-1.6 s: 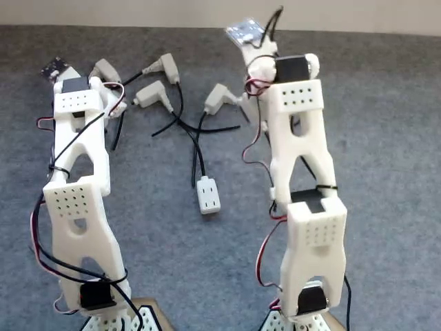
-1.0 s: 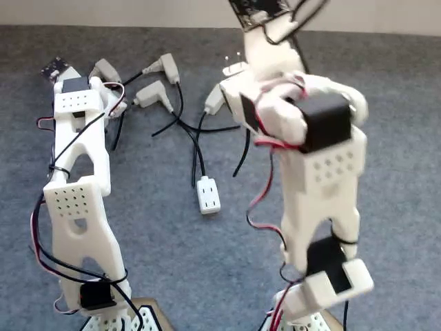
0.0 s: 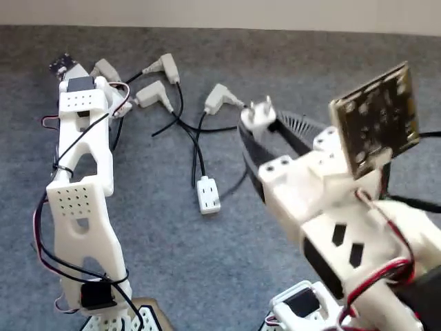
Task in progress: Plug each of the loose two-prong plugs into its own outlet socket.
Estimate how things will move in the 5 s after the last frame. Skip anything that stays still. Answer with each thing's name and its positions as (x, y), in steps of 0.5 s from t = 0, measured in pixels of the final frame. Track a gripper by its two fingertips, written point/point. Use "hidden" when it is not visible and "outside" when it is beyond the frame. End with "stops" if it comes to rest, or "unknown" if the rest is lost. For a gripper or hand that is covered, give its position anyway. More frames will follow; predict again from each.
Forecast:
white two-prong plug with black cord: (258, 118) (247, 123) (236, 129) (226, 133) (219, 135) (211, 139) (205, 149) (203, 152) (204, 149) (206, 137) hidden
left gripper: (89, 114)/(120, 95) (117, 97)/(154, 85) (146, 79)/(187, 74) (168, 76)/(212, 78) (180, 95)/(225, 104) (187, 110)/(232, 124) (173, 109)/(218, 119) (167, 109)/(212, 118) (158, 111)/(202, 114) (124, 115)/(166, 106) (112, 129)/(151, 116)
right gripper: (242, 126)/(275, 115) (233, 130)/(262, 120) (224, 134)/(249, 125) (216, 138)/(238, 129) (209, 141)/(230, 132) (202, 146)/(222, 136) (197, 157)/(216, 146) (195, 160)/(214, 150) (196, 157)/(214, 147) (200, 147)/(219, 137) (205, 159)/(225, 151)

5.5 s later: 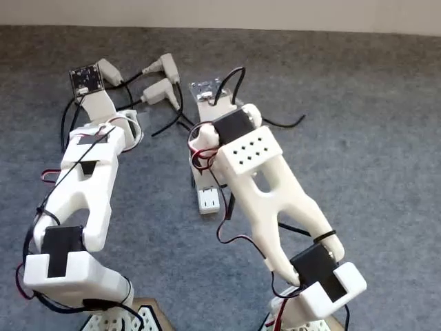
right gripper: (205, 187)/(223, 181) (203, 192)/(220, 187) (203, 198)/(220, 193) (203, 197)/(219, 193) (202, 198)/(219, 193) (202, 198)/(219, 193) (201, 200)/(218, 194) (200, 201)/(216, 194) (203, 196)/(220, 189) (206, 188)/(225, 183) (209, 156)/(229, 151)

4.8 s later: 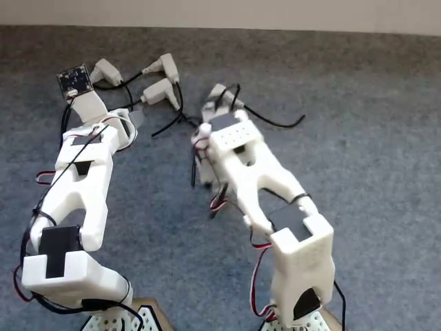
left gripper: (107, 128)/(143, 113) (107, 128)/(143, 113) (107, 128)/(143, 113) (91, 92)/(136, 80) (74, 56)/(130, 46) (55, 102)/(121, 96) (34, 203)/(109, 200) (44, 238)/(116, 237) (78, 215)/(136, 213) (97, 196)/(146, 193) (100, 212)/(143, 209)
right gripper: (208, 184)/(228, 179) (205, 125)/(225, 119) (209, 128)/(229, 122) (250, 103)/(312, 78) (290, 78)/(394, 34) (331, 122)/(431, 89) (371, 214)/(438, 209) (365, 241)/(422, 248) (322, 211)/(380, 215) (296, 190)/(323, 188) (287, 205)/(315, 203)

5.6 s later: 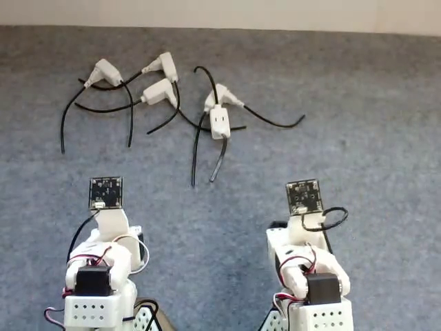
right gripper: (277, 223)/(305, 222) (277, 227)/(303, 225) (278, 230)/(301, 228) stops

